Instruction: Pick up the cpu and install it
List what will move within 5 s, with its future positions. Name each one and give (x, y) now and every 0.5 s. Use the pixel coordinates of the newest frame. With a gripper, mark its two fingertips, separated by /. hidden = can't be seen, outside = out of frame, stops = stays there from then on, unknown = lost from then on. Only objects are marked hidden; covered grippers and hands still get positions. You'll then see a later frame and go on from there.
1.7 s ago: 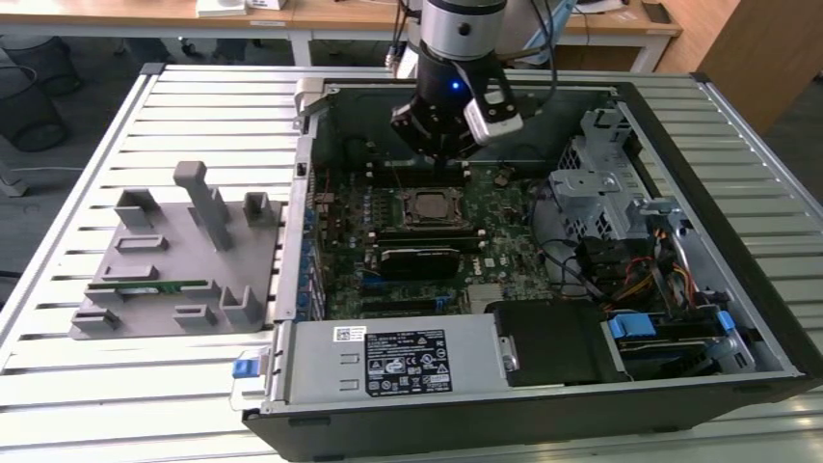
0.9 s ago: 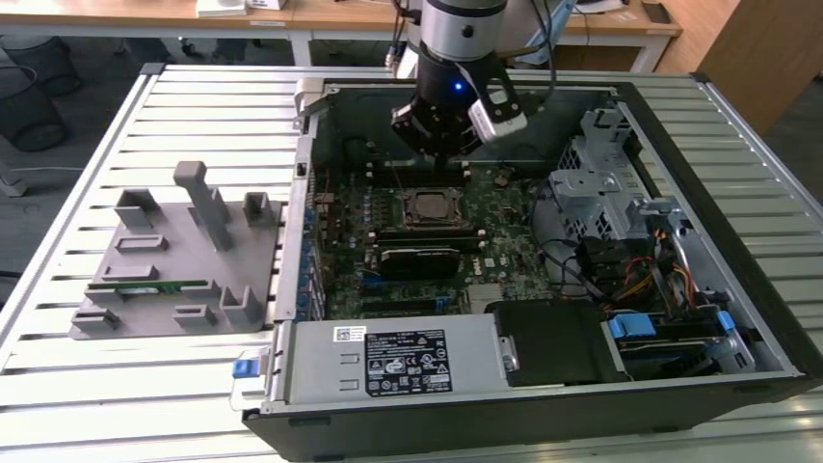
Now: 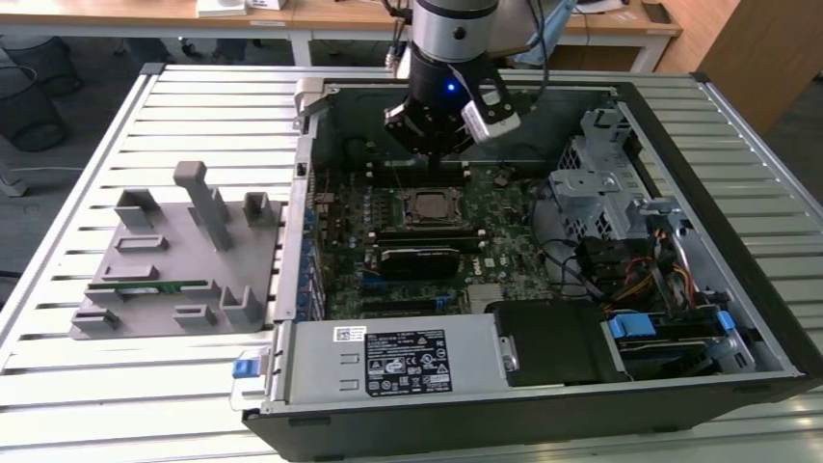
gripper: (430, 176)/(430, 176) (421, 176)/(420, 176) (411, 176)/(411, 176) (405, 177)/(404, 177) (395, 177)/(394, 177) (388, 177)/(387, 177) (384, 176)/(384, 176) (383, 172)/(382, 172) (382, 169)/(381, 169) stops

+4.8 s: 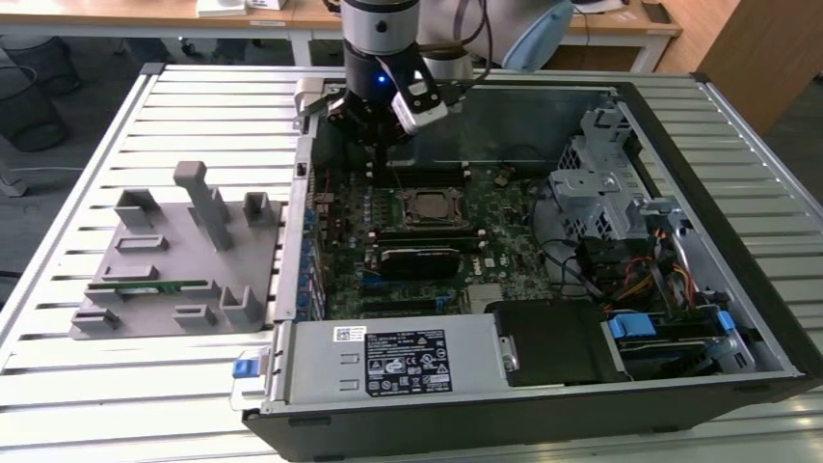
metal CPU socket lever: (397, 180) (399, 179) (401, 178) (404, 178) (409, 178) (414, 179) (419, 179) stops
gripper: (380, 167)/(380, 167) (381, 163)/(380, 163) (386, 163)/(385, 163) (396, 163)/(396, 163) (400, 162)/(400, 162) (401, 162)/(401, 162) (403, 163)/(403, 163) (405, 167)/(405, 167) (408, 168)/(408, 168) (411, 170)/(411, 170) (414, 172)/(414, 172)

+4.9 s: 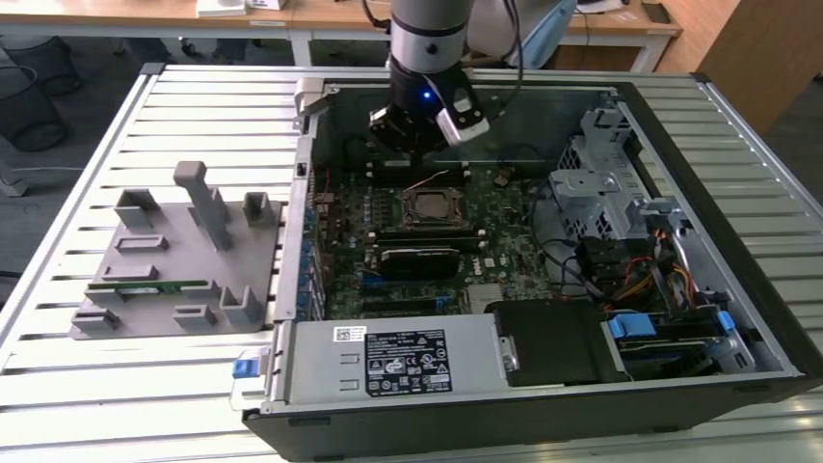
gripper: (414, 172)/(414, 172) (416, 174)/(416, 174) (417, 175)/(417, 175) (420, 176)/(420, 176) (422, 176)/(422, 176) (425, 177)/(424, 177) stops

